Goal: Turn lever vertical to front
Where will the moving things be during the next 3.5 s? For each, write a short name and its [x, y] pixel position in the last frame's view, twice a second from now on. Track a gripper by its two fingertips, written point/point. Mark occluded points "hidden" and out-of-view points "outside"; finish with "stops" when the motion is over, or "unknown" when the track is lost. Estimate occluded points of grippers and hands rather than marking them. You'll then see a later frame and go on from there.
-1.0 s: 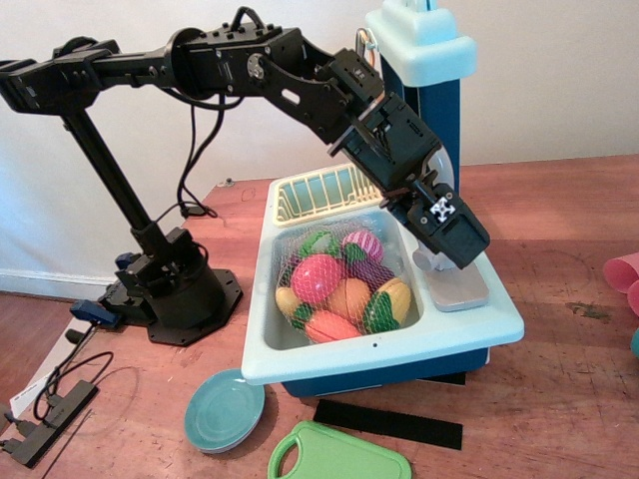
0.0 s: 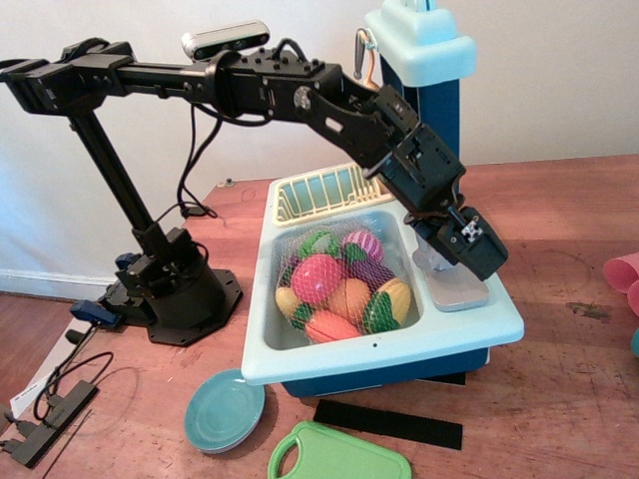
black robot gripper: [495, 268]/[489, 260] [482, 264]/[476, 257] [464, 255]/[460, 249] [455, 254]/[451, 247] [445, 260]/[441, 253] [425, 254]/[422, 248] [411, 239]/[408, 234] [374, 232]/[372, 226]

